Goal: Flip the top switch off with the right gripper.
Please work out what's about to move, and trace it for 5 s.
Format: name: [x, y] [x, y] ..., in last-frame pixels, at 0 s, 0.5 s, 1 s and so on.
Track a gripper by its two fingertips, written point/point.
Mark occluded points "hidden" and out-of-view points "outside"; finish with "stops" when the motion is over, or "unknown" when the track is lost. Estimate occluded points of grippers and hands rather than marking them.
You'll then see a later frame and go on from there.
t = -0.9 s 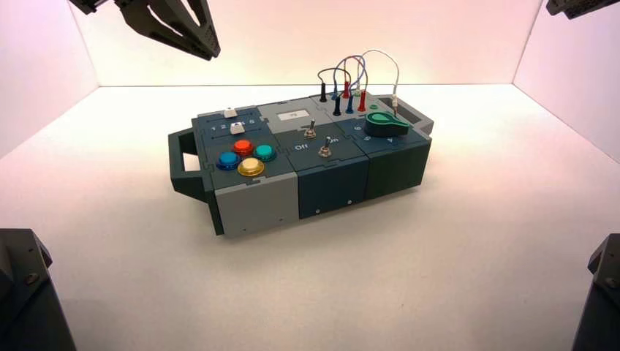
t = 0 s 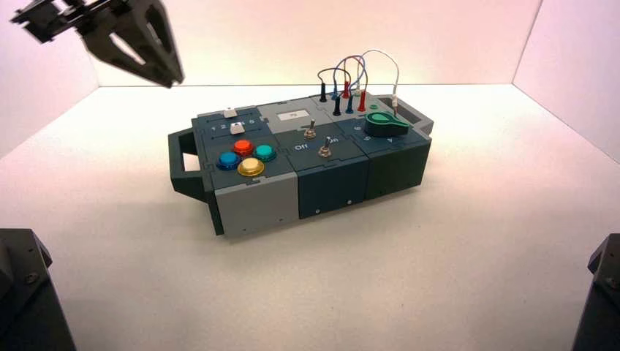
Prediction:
robot's left gripper: [154, 82]/[175, 75] [122, 117]/[159, 107] [132, 152]/[174, 144] [147, 153]/[199, 143] [148, 159]/[193, 151] [155, 159]/[188, 153] stops
robot's right gripper: outside outside outside outside outside [407, 26]/[426, 32] [379, 59]/[380, 60] [342, 100]/[343, 100] [331, 114]/[331, 114] [320, 122]/[320, 122] [315, 124]/[316, 124]

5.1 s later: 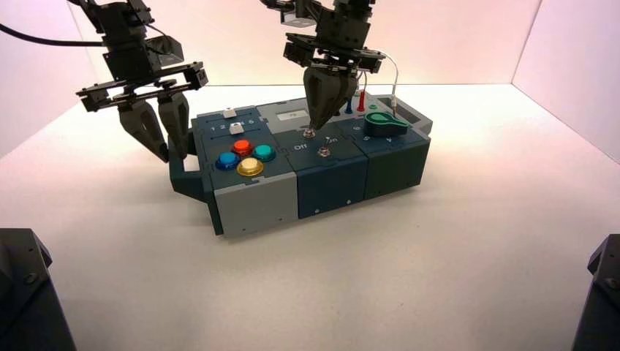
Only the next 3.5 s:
robot's right gripper: [315, 123]/[315, 123] [316, 126]/[316, 126] [322, 124]/[323, 124] [317, 118]/[317, 118] [317, 119]/[317, 119] [316, 120]/[316, 120] [313, 122]/[313, 122] [288, 124]/[288, 124]

